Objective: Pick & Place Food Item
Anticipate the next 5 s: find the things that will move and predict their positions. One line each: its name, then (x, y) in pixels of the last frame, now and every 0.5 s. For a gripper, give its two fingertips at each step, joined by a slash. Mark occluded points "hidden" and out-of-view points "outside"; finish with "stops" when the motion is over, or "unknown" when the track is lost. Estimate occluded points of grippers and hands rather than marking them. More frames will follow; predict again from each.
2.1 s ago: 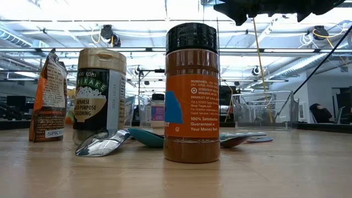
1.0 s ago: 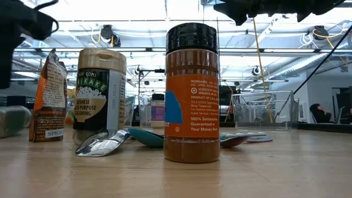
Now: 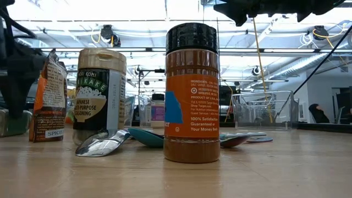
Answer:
glass spice jar with green label: (11, 123) (11, 123) (43, 90) (81, 64) (142, 62) hidden hidden hidden (174, 79) (176, 77) (176, 77)
robot's left gripper: outside/(13, 118) outside/(6, 133) outside (89, 64)/(95, 58) (165, 67)/(167, 62) (173, 64)/(172, 60) (181, 72)/(180, 69) (177, 78)/(177, 74) (175, 88)/(175, 85) (178, 88)/(178, 84) (179, 86)/(180, 82)
robot's right gripper: outside/(215, 6) outside/(215, 6) outside/(215, 6) (219, 2)/(216, 11) (218, 18)/(217, 25) (207, 42)/(210, 47) (185, 47)/(188, 53) (189, 42)/(189, 53) (189, 47)/(188, 55) (183, 52)/(183, 61) (183, 52)/(182, 60)

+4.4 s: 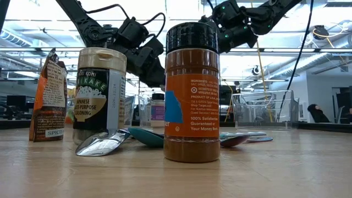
glass spice jar with green label: (175, 78) (176, 77) (177, 76) (177, 71) (177, 65) hidden hidden hidden hidden hidden hidden
robot's left gripper: (178, 87)/(178, 83) (179, 87)/(179, 83) (180, 85)/(181, 81) (180, 84)/(185, 76) (164, 67)/(171, 62) (159, 69)/(167, 65) (159, 70)/(167, 66) (159, 70)/(167, 66) (159, 70)/(167, 66) (159, 70)/(166, 66) (155, 68)/(161, 64)
robot's right gripper: (184, 53)/(184, 62) (183, 51)/(182, 60) (183, 53)/(182, 59) (183, 55)/(183, 60) (188, 55)/(190, 60) (193, 61)/(196, 64) (198, 91)/(201, 91) (197, 98)/(201, 97) (197, 97)/(201, 97) (196, 84)/(202, 84) (202, 58)/(205, 61)

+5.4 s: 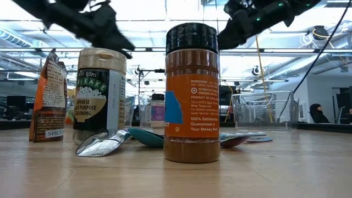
robot's left gripper: (134, 57)/(137, 49) (93, 93)/(80, 78) (78, 100)/(59, 84) (58, 112)/(39, 93) (70, 95)/(44, 78) (68, 78)/(56, 71) (76, 75)/(70, 70) (92, 67)/(80, 51) (82, 66)/(67, 38) (83, 66)/(77, 39) (80, 77)/(76, 53)
robot's right gripper: (210, 44)/(210, 48) (210, 34)/(210, 39) (211, 36)/(211, 41) stops

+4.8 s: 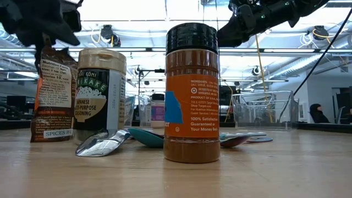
orange and brown spice pouch: (55, 96) (53, 96) (69, 98) (109, 102) (139, 106) (158, 109) (156, 108) (158, 102) (164, 91) (170, 79) hidden
robot's left gripper: (82, 69)/(78, 45) (77, 88)/(76, 69) (80, 85)/(80, 85) (124, 82)/(124, 82) (149, 95)/(149, 95) (161, 103)/(162, 102) (166, 96)/(168, 92) (156, 60)/(155, 53) (155, 59)/(153, 52) (153, 62)/(152, 56) (153, 61)/(153, 55)
robot's right gripper: (212, 38)/(211, 43) (211, 37)/(212, 43) (212, 38)/(212, 44) (211, 37)/(212, 43) (211, 38)/(211, 44) (203, 48)/(202, 53) (190, 52)/(187, 58) (176, 67)/(174, 72) (162, 89)/(162, 92) (169, 85)/(169, 85) (185, 46)/(185, 46)

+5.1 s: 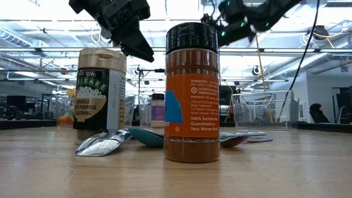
robot's left gripper: (154, 61)/(153, 55) (154, 61)/(153, 55) (154, 61)/(153, 55) (154, 61)/(153, 55) (154, 61)/(153, 55) (156, 59)/(156, 53) (164, 49)/(165, 41) (167, 35)/(165, 23) (155, 10)/outside (153, 51)/(152, 35) (127, 57)/(112, 32)
robot's right gripper: (186, 50)/(186, 50) (183, 82)/(183, 82) (184, 92)/(184, 92) (184, 96)/(186, 95) (191, 75)/(195, 75) (215, 46)/(215, 49) (218, 22)/(217, 27) stops

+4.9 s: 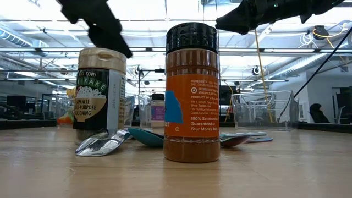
furikake jar with beige lid: (100, 97) (102, 98) (106, 99) (111, 100) (116, 101) (121, 103) (126, 96) (129, 61) (150, 52) (166, 58) (168, 71)
iridescent purple spoon: (221, 139) (221, 139) (221, 139) (221, 139) (221, 139) (223, 140) (230, 139) stops
robot's left gripper: (133, 56)/(123, 33) (116, 66)/(101, 47) (114, 84)/(94, 74) (123, 95)/(108, 89) (125, 101)/(115, 96) (134, 125)/(127, 130) (137, 125)/(135, 127) (141, 94)/(140, 88) (164, 50)/(168, 45) (168, 76)/(174, 75) (171, 91)/(177, 91)
robot's right gripper: (218, 20)/(217, 24) (218, 21)/(217, 25) (218, 21)/(217, 26) (218, 21)/(217, 26) (218, 22)/(217, 26) (218, 21)/(217, 26) (218, 22)/(217, 26) (218, 22)/(217, 26) (218, 21)/(217, 26) (203, 29)/(202, 35) (179, 41)/(179, 50)

